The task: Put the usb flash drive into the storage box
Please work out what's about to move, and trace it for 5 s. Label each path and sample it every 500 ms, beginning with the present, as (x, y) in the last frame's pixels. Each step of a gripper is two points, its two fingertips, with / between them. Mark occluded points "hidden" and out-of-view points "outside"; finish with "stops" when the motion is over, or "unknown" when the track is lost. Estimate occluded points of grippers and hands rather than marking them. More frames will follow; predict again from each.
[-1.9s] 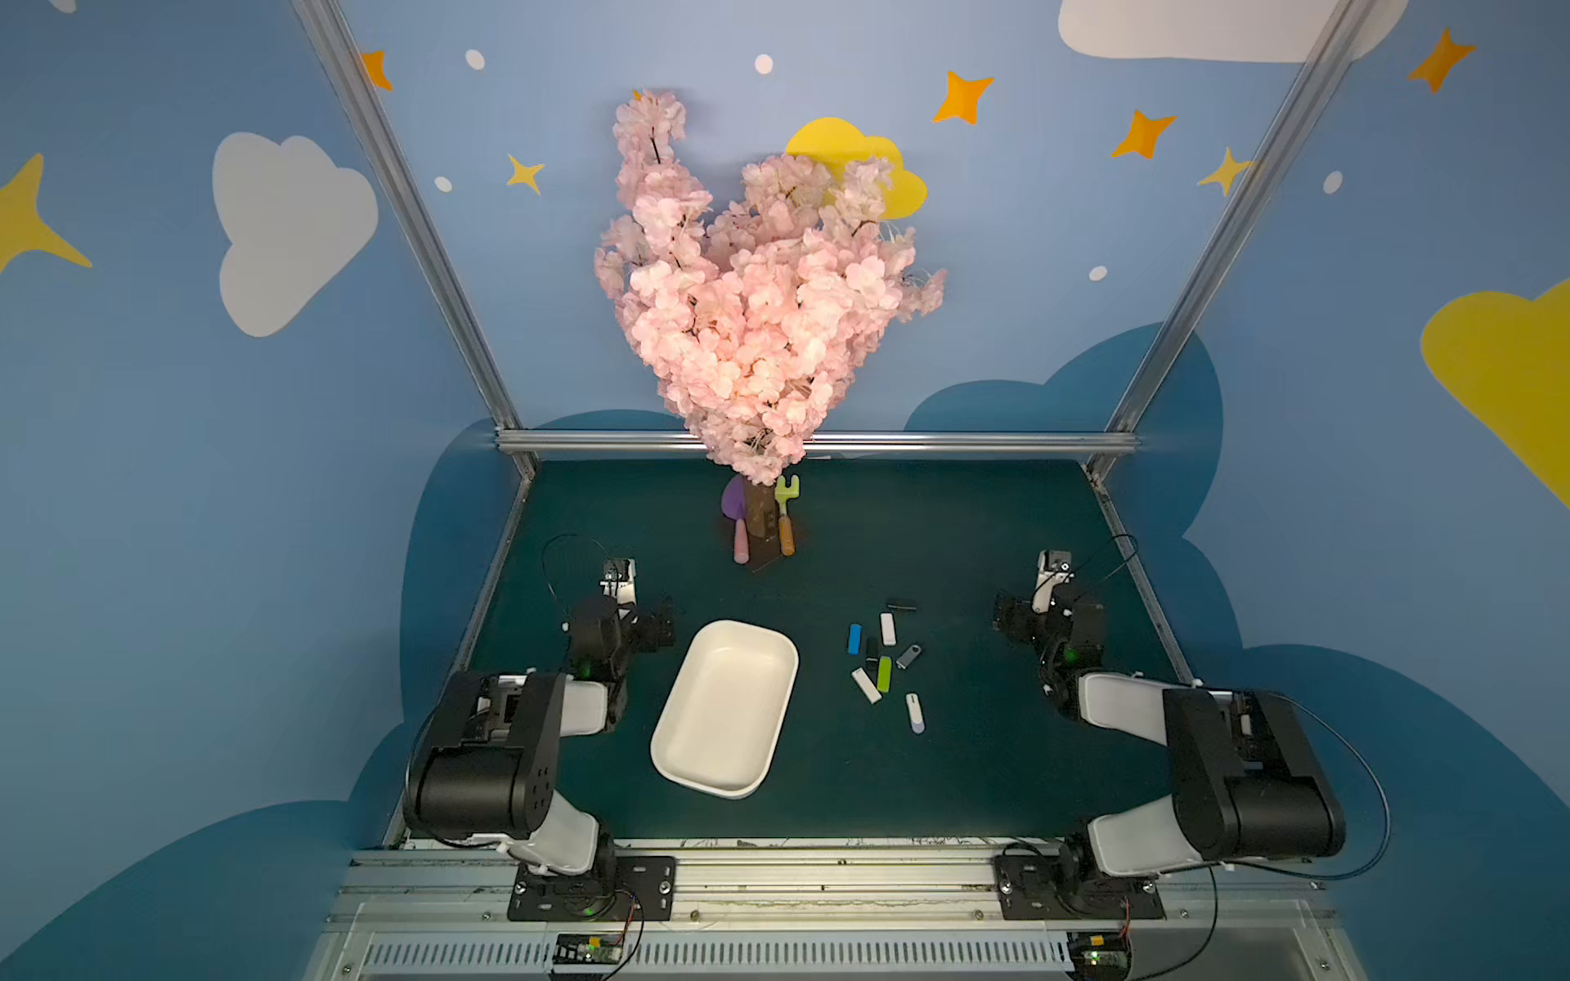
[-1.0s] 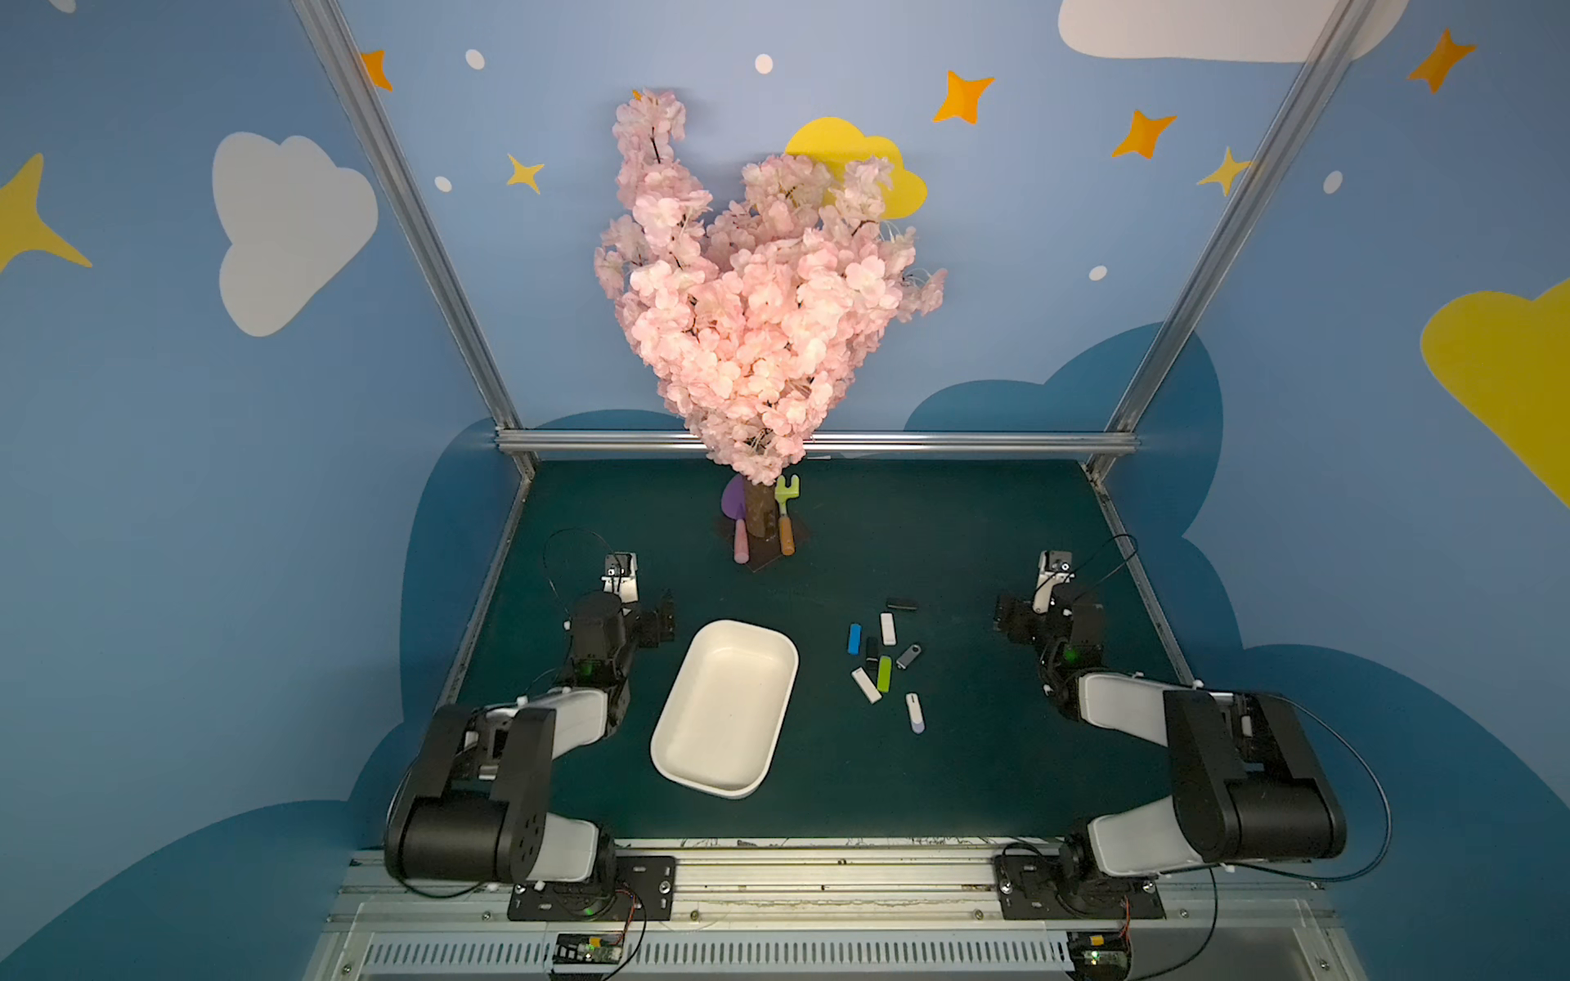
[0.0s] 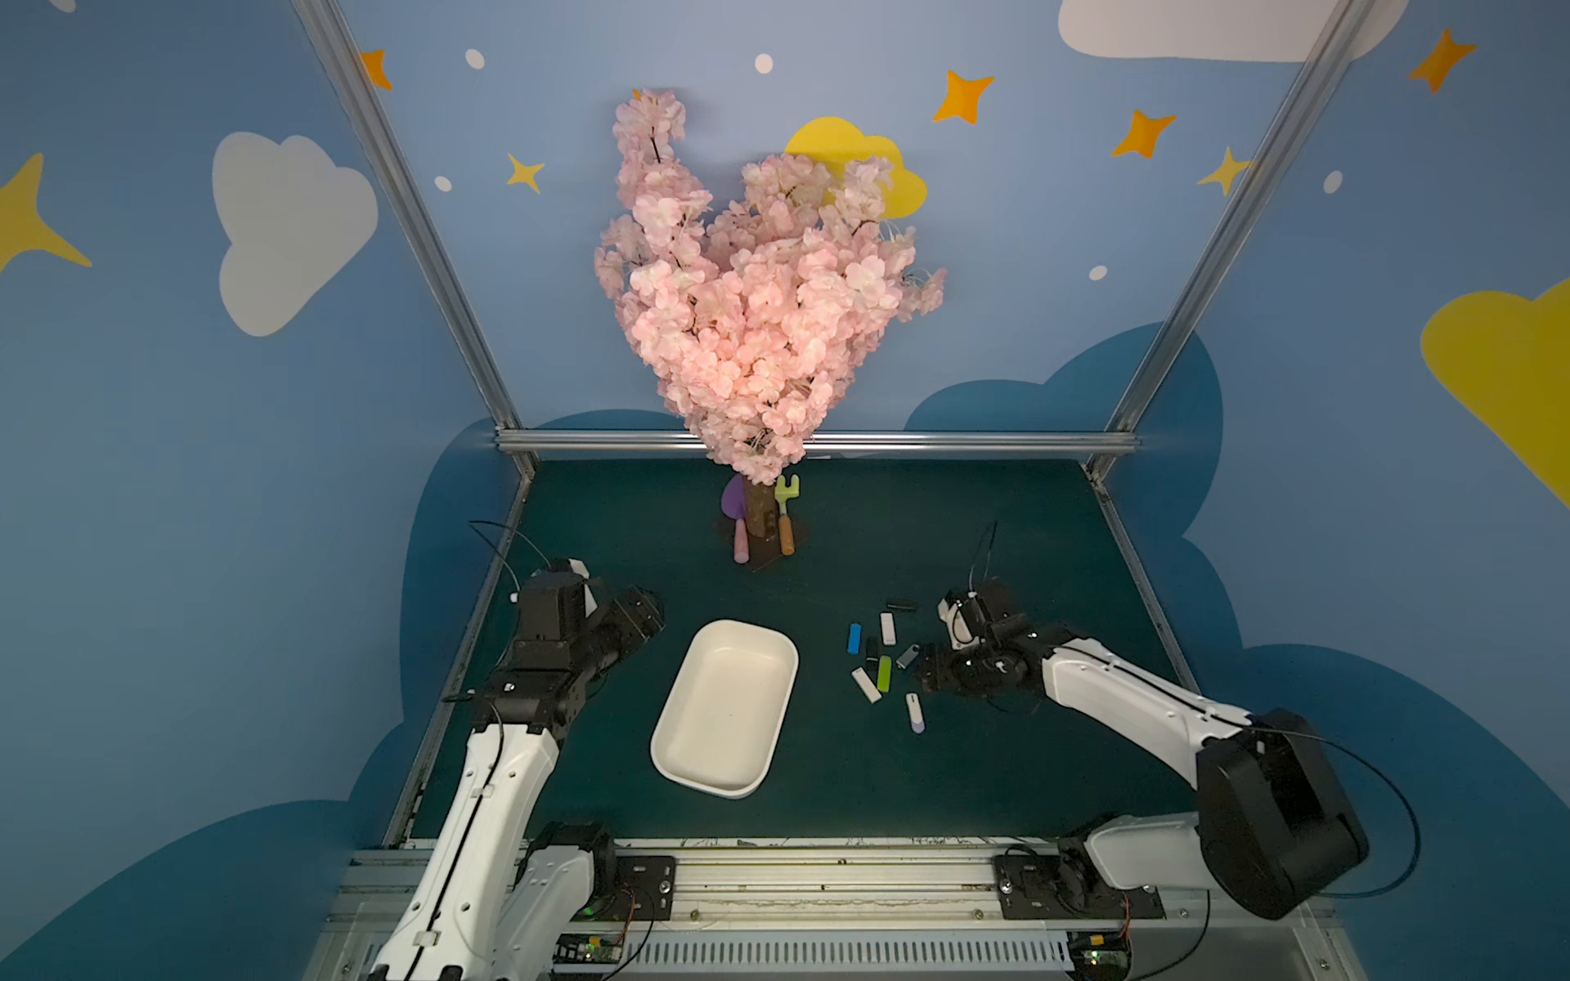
white flash drive with lavender cap: (915, 711) (915, 711) (917, 713) (913, 709) (817, 654) (731, 662) (722, 668) stops
left gripper: (660, 623)/(648, 596) (667, 646)/(655, 619) (670, 655)/(658, 628) (670, 655)/(658, 628) (665, 659)/(655, 630) (662, 660)/(652, 630) (662, 660)/(652, 630) (660, 660)/(651, 630) (651, 660)/(642, 630) (686, 660)/(676, 632) (798, 668)/(773, 660)
right gripper: (922, 687)/(927, 660) (908, 706)/(933, 696) (905, 714)/(933, 711) (903, 712)/(924, 709) (809, 658)/(827, 651) (724, 665)/(741, 660) (713, 670)/(732, 665) (705, 676)/(731, 671) (766, 647)/(774, 623) (934, 628)/(942, 599) (974, 635)/(983, 606)

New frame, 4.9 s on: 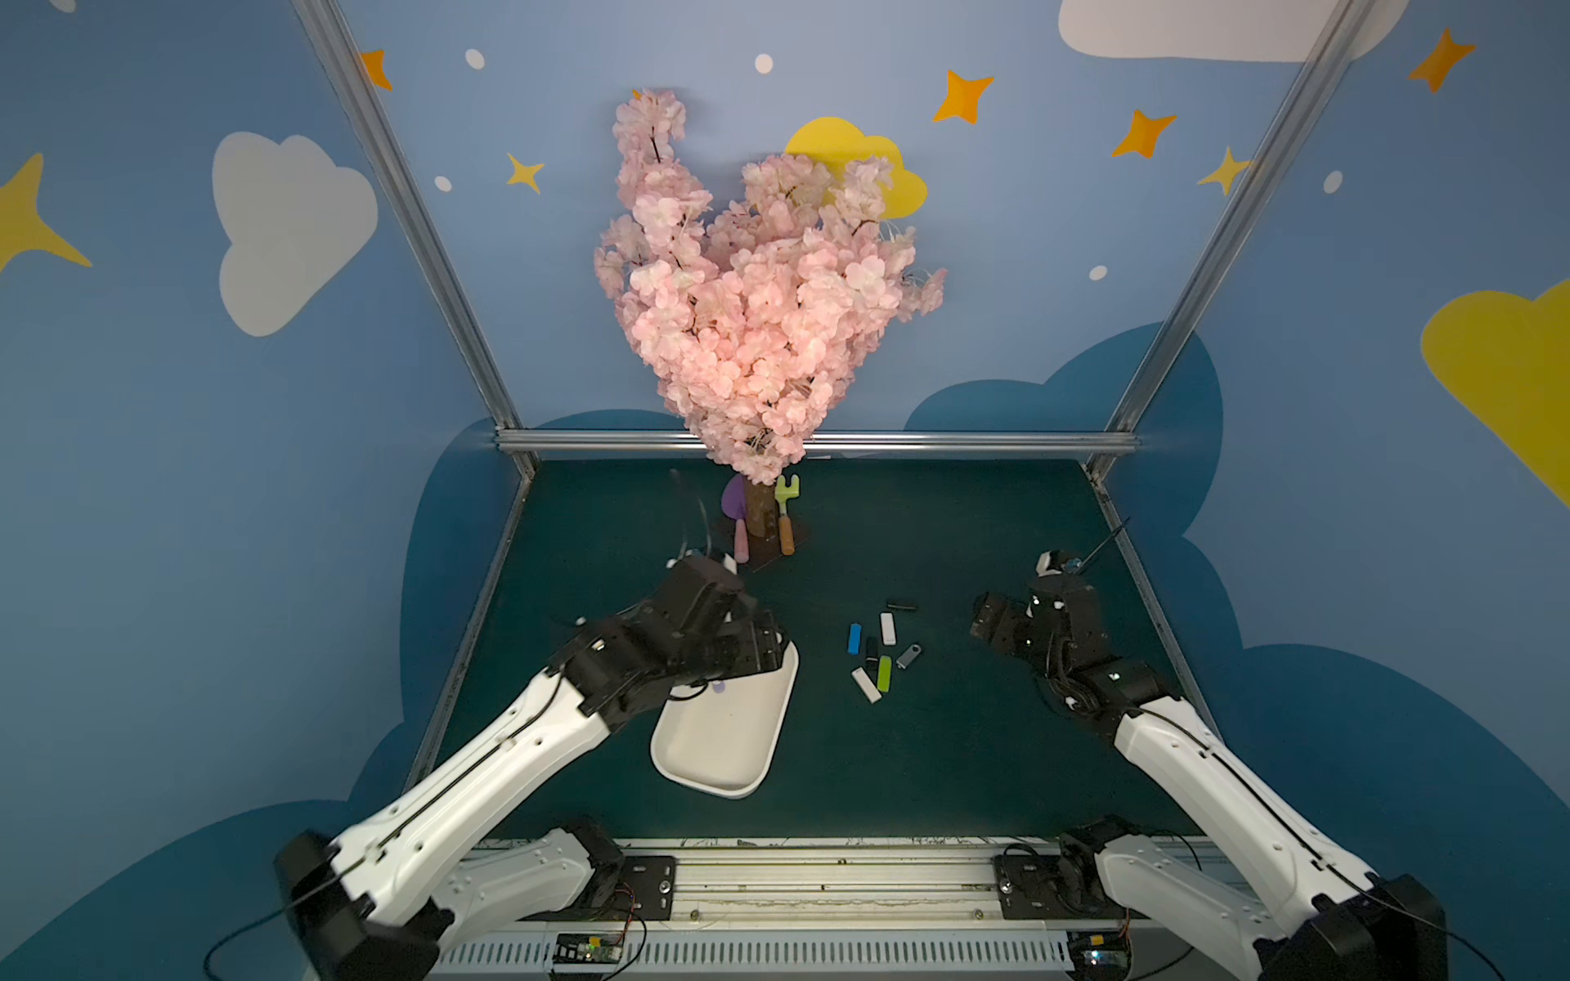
white flash drive: (866, 684) (866, 684) (866, 684) (866, 684) (866, 686) (860, 690) (855, 680) hidden (741, 667) (735, 673) (721, 679)
left gripper: (780, 665)/(758, 655) (849, 678)/(813, 673) (879, 683)/(839, 680) (878, 684)/(843, 683) (878, 686)/(849, 688) (870, 688)/(848, 689) (865, 676)/(845, 676) (797, 663)/(778, 663) (752, 663)/(732, 663) (745, 672)/(725, 670) (731, 679)/(711, 677)

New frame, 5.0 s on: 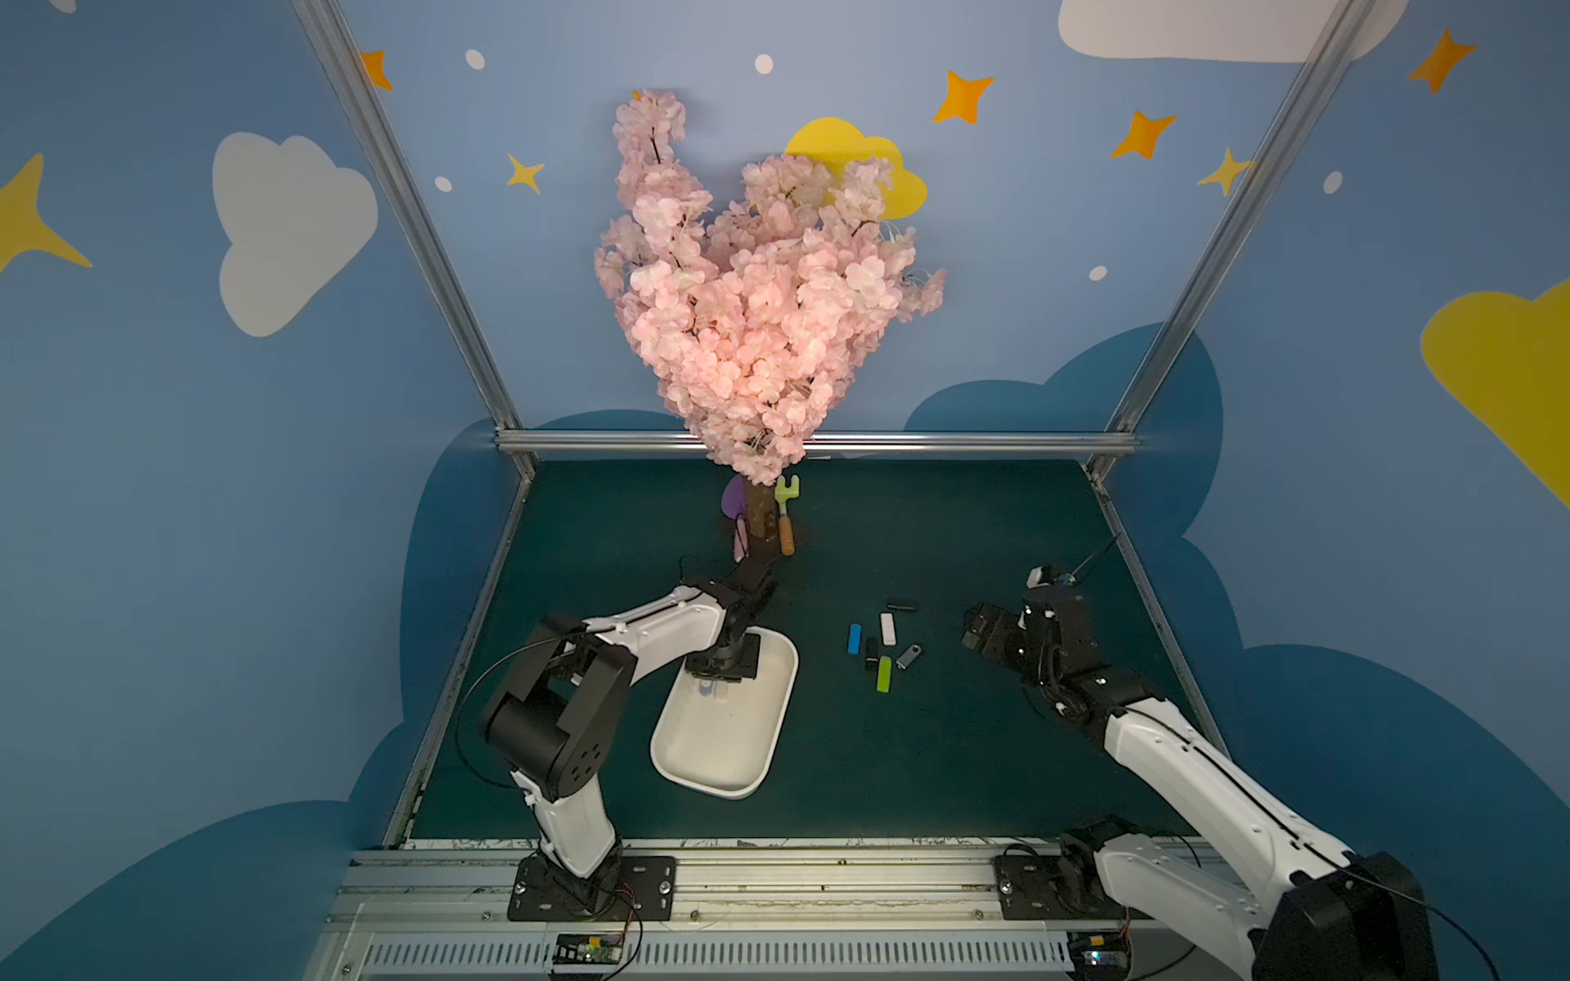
left gripper: (731, 679)/(711, 677) (735, 675)/(710, 671) (737, 667)/(707, 663) (726, 679)/(697, 676) (710, 724)/(683, 719) (706, 726)/(679, 721) stops
right gripper: (962, 643)/(972, 613) (960, 641)/(970, 612) (954, 639)/(963, 610) (935, 640)/(947, 624) (908, 649)/(933, 657) (895, 657)/(925, 662) (900, 659)/(923, 661) (904, 660)/(924, 660) (878, 662)/(896, 665) (796, 681)/(814, 684) (743, 689)/(760, 692)

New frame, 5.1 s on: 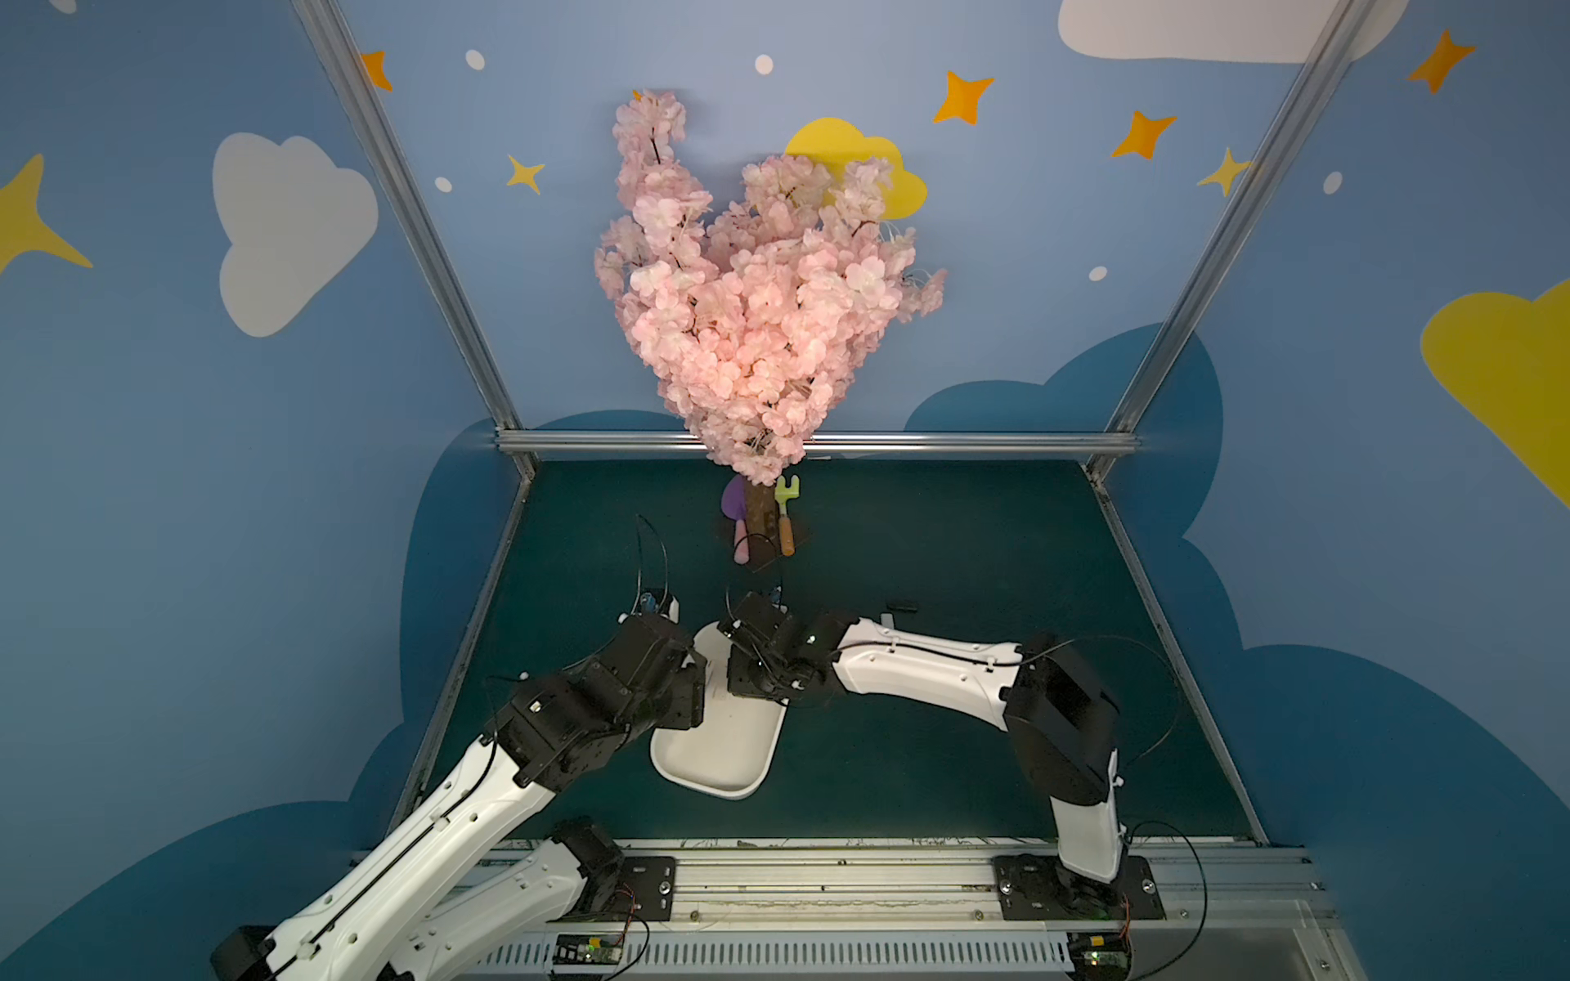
left gripper: (697, 726)/(670, 721) (697, 726)/(670, 721) (697, 726)/(670, 721) (697, 726)/(670, 721) (693, 722)/(666, 717) (697, 707)/(672, 702) (844, 680)/(815, 675) (895, 674)/(865, 671) (900, 676)/(871, 674) stops
right gripper: (734, 689)/(751, 692) (731, 694)/(748, 697) (729, 694)/(752, 697) (727, 682)/(753, 685) (805, 658)/(828, 662) (953, 620)/(963, 590) (974, 647)/(984, 618) stops

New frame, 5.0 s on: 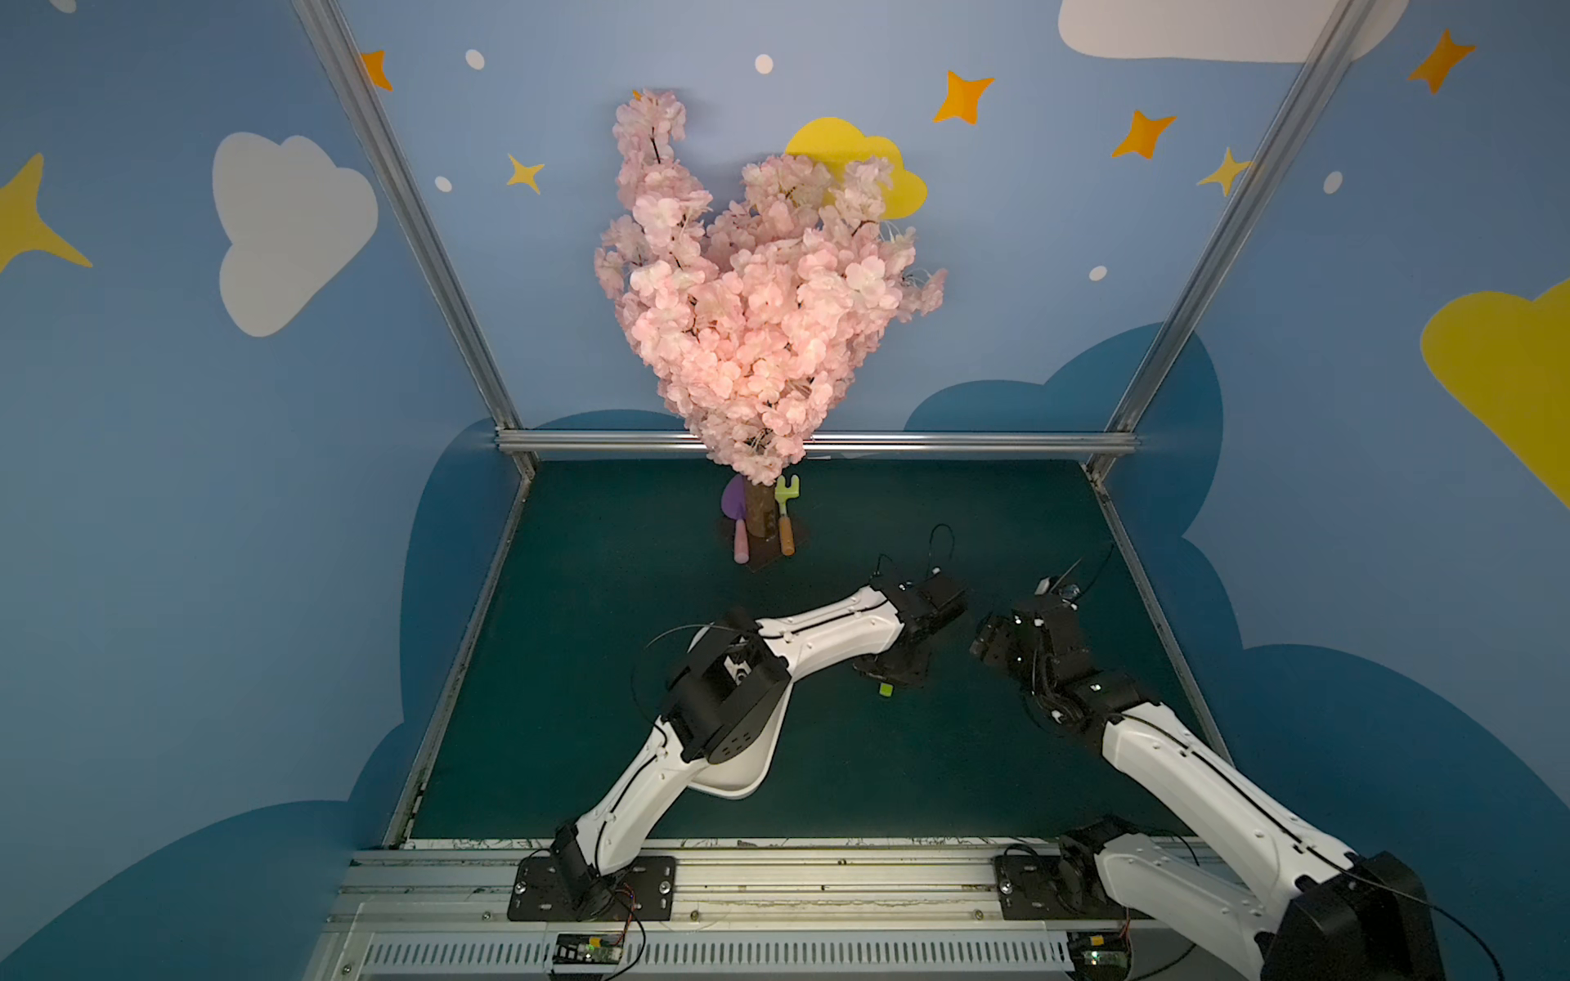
green flash drive: (888, 677) hidden hidden hidden (770, 694) stops
left gripper: (898, 679)/(878, 677) (832, 660)/(812, 657) (793, 685)/(773, 682) (781, 695)/(762, 692) (780, 699)/(761, 697) (768, 676)/(744, 673) (729, 705)/(704, 700) (700, 738)/(676, 731) stops
right gripper: (969, 652)/(979, 623) (966, 652)/(976, 623) (963, 652)/(973, 623) (960, 651)/(969, 622) (957, 650)/(966, 620) (940, 645)/(950, 617) (900, 637)/(921, 627) (876, 632)/(904, 634) stops

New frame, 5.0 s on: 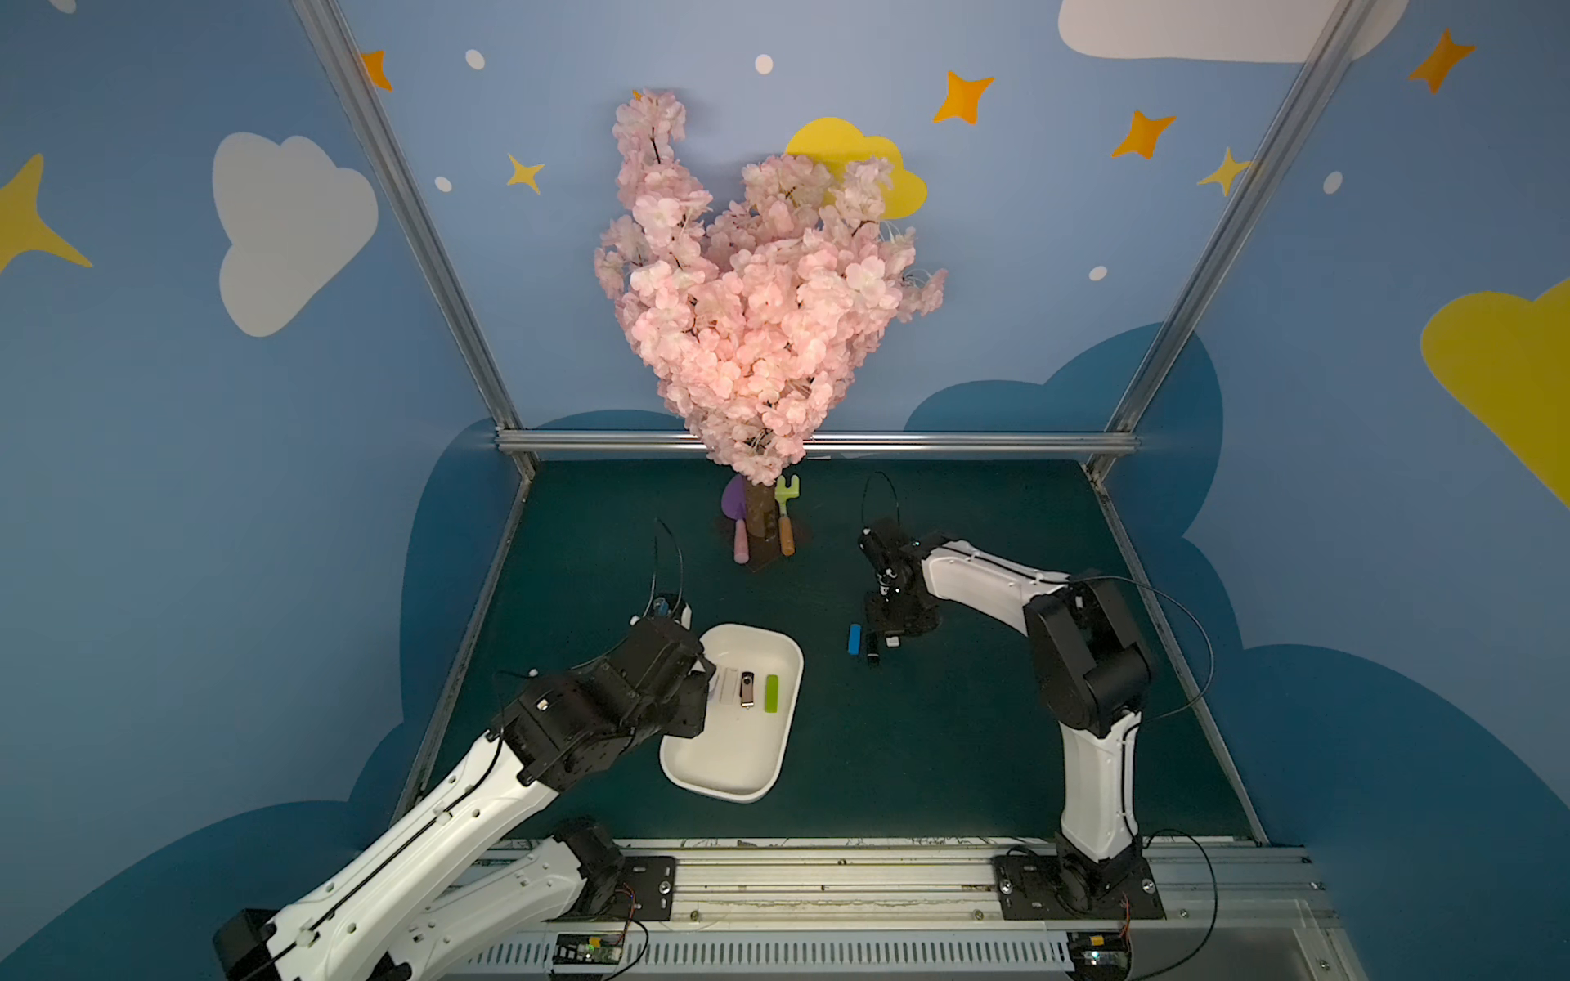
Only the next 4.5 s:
white flash drive: (893, 630) (826, 657) hidden hidden hidden hidden (699, 733) stops
left gripper: (697, 736)/(672, 728) (678, 731)/(655, 723) (667, 728)/(645, 721) (663, 728)/(641, 721) (664, 728)/(642, 721) (667, 727)/(645, 720) (678, 724)/(654, 718) (721, 709)/(693, 704) (833, 658)/(803, 653) (869, 640)/(840, 635)
right gripper: (883, 630)/(903, 630) (820, 660)/(838, 664) (740, 705)/(757, 708) (693, 733)/(711, 736) (688, 737)/(712, 740) (695, 734)/(722, 737) (756, 704)/(778, 700) (894, 646)/(905, 622) (965, 644)/(975, 617) (966, 655)/(976, 628)

